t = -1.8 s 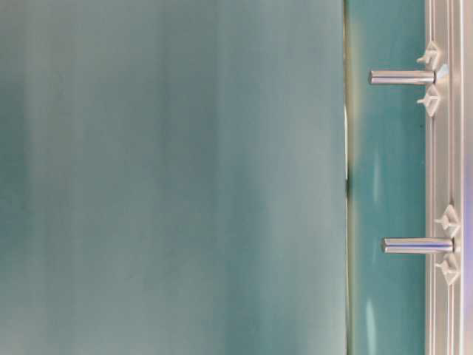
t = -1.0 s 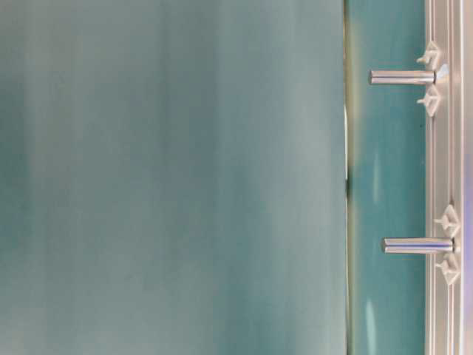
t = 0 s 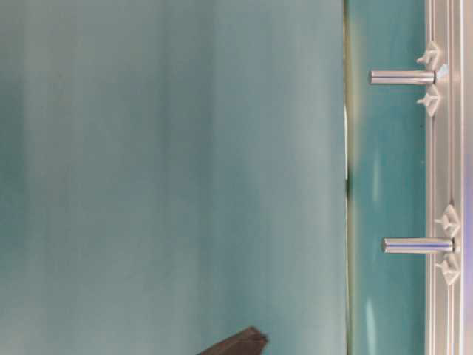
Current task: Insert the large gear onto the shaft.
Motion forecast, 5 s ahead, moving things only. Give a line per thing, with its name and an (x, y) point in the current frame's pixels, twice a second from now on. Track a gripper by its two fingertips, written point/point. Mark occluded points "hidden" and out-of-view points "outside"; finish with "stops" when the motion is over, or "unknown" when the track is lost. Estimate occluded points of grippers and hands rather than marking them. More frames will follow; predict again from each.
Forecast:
robot's left gripper: (218, 338)/(217, 341) (294, 321)/(294, 324) (383, 293)/(385, 296) (465, 267)/(470, 269) outside (459, 241)/outside (472, 238)/outside outside outside outside outside

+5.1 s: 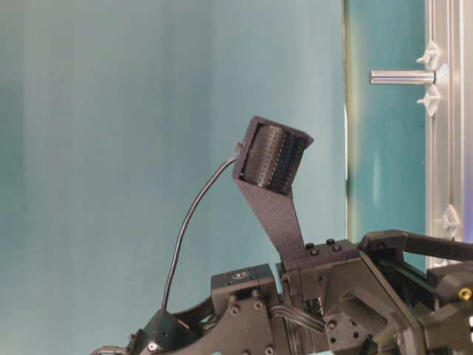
large blue gear: hidden hidden hidden hidden (472, 270) (397, 236) (333, 195) (289, 150) (305, 113) (330, 86) (367, 76)
robot's left gripper: outside outside outside outside (465, 245)/outside (354, 224)/(389, 243) (262, 171)/(277, 185) (239, 138)/(253, 150) (240, 109)/(258, 118) (284, 77)/(309, 82) (320, 67)/(349, 69)

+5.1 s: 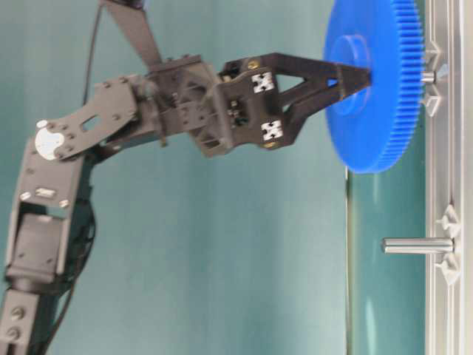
large blue gear: (374, 74) (374, 74) (373, 75) (373, 75) (372, 75) (380, 75) (394, 76) (408, 76) (422, 77) stops
robot's left gripper: (324, 65)/(354, 67) (326, 68)/(354, 67) (324, 68)/(352, 67) (323, 69)/(352, 67) (319, 66)/(351, 62) (320, 69)/(350, 58) (302, 70)/(329, 59) (301, 70)/(329, 59) (301, 71)/(328, 59) (256, 74)/(272, 56) (241, 77)/(253, 57)

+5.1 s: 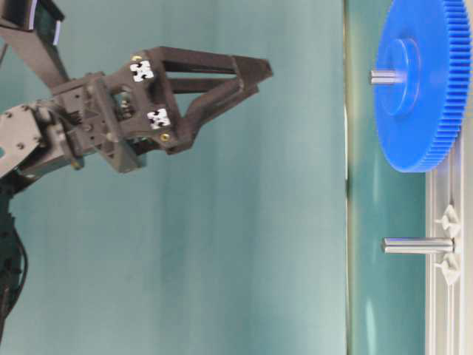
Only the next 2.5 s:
robot's left gripper: (239, 76)/(251, 56) (236, 81)/(244, 57) (217, 85)/(221, 63) (217, 84)/(220, 62) (213, 81)/(215, 58) (209, 80)/(211, 56)

